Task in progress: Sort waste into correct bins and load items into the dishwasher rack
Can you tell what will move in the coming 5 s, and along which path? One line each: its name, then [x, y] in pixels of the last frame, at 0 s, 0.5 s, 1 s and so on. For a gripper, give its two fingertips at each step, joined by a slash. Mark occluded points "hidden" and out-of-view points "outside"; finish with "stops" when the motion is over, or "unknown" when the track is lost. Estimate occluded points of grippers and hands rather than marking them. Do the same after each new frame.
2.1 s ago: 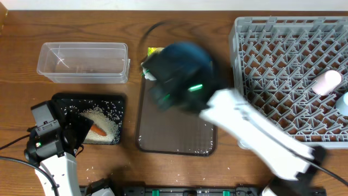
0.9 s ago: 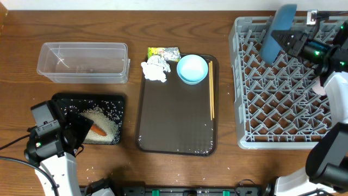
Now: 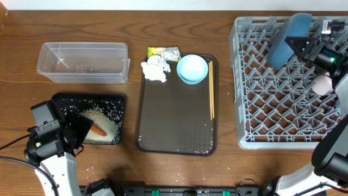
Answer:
dark blue plate: [290, 41] [292, 51] [295, 61] [297, 71] stops
light blue bowl: [192, 69] [192, 69] [192, 69] [192, 69] [192, 69] [192, 69] [193, 71] [201, 73] [246, 71] [283, 91] [280, 103]
pink cup: [327, 82] hidden hidden hidden [332, 87] stops
robot's right gripper: [287, 39]/[288, 40] [298, 40]/[304, 52] [305, 48]/[321, 60] [251, 68]/[273, 68] [179, 82]/[203, 70] [173, 77]/[192, 68] [183, 82]/[187, 80] [182, 76]/[182, 76] [245, 63]/[245, 63] [274, 85]/[274, 85] [285, 98]/[285, 98]

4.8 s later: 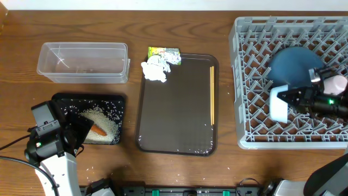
light blue bowl: [279, 103] [282, 103] [284, 100] [289, 102] [293, 113] hidden hidden hidden [293, 115] stops
robot's left gripper: [69, 151]/[83, 124] [69, 151]/[83, 124] [69, 151]/[83, 124] [69, 151]/[83, 124] [69, 151]/[83, 124] [69, 151]/[83, 124] [69, 151]/[83, 124] [69, 151]/[83, 124] [69, 151]/[83, 124] [69, 150]/[82, 123] [101, 161]/[111, 133]
robot's right gripper: [278, 95]/[278, 95] [284, 96]/[284, 96] [285, 93]/[285, 93] [292, 98]/[292, 99] [298, 106]/[307, 118] [291, 104]/[307, 119] [254, 89]/[274, 89] [206, 81]/[232, 83] [259, 81]/[287, 93] [263, 81]/[291, 94] [263, 81]/[291, 94]

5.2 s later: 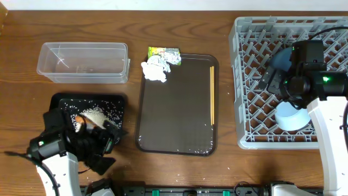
crumpled white napkin: [159, 64] [159, 64] [159, 64] [159, 64] [159, 64] [159, 65] hidden hidden [117, 59] [98, 72] [98, 72]
crumpled white napkin: [153, 72] [153, 72] [153, 72] [153, 72] [153, 72] [154, 73] [154, 76] [153, 79] stops
robot's left gripper: [115, 159]/[127, 133] [123, 126]/[147, 110] [144, 65]/[170, 54] [154, 62]/[173, 53] [154, 68]/[167, 59] [159, 64]/[162, 62] [160, 68]/[160, 68] [150, 50]/[151, 50] [94, 54]/[109, 38] [122, 68]/[140, 50] [140, 85]/[152, 70]

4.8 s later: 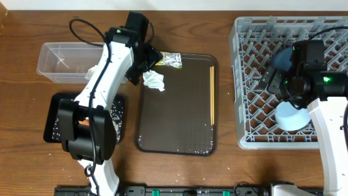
crumpled white napkin: [153, 79] [153, 79] [153, 79] [154, 81] [155, 82] hidden hidden [97, 66] stops
yellow and silver wrapper: [165, 59] [165, 59] [165, 59] [165, 59] [165, 59] [165, 59] [165, 59] [166, 59] [167, 59] [168, 58] [154, 54]
robot's left gripper: [140, 79]/[154, 62] [147, 90]/[157, 76] [155, 88]/[164, 75] [158, 91]/[161, 85] [162, 80]/[162, 79] [120, 64]/[121, 62] [111, 73]/[120, 52] [165, 59]/[176, 41] [168, 73]/[177, 55] [174, 64]/[175, 64] [154, 47]/[155, 46]

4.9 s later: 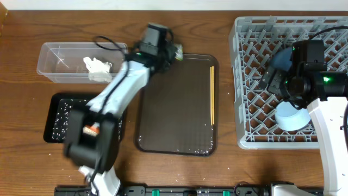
yellow and silver wrapper: [167, 51] [102, 64] [96, 65] [92, 66] stops
robot's left gripper: [169, 51]/[169, 51] [102, 61]/[102, 61] [86, 79]/[95, 58] [83, 100]/[95, 75] [79, 149]/[95, 121] stops
robot's right gripper: [263, 81]/[292, 94] [263, 81]/[292, 94] [263, 81]/[292, 94] [263, 81]/[292, 94] [263, 81]/[292, 94] [263, 80]/[291, 93] [232, 81]/[250, 93] [176, 99]/[199, 101] [157, 116]/[183, 116] [191, 95]/[213, 98] [196, 97]/[218, 98]

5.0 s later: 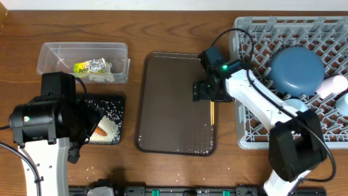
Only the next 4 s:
wooden chopstick: [211, 96] [202, 95] [200, 94] [200, 94] [200, 94] [200, 94] [200, 96] [242, 54] [244, 60]
robot's right gripper: [196, 97]/[218, 98] [193, 104]/[212, 104] [195, 102]/[211, 103] [195, 96]/[211, 97] [188, 90]/[205, 92] [194, 96]/[200, 97] [201, 96]/[201, 96] [244, 57]/[244, 57] [242, 64]/[261, 63]

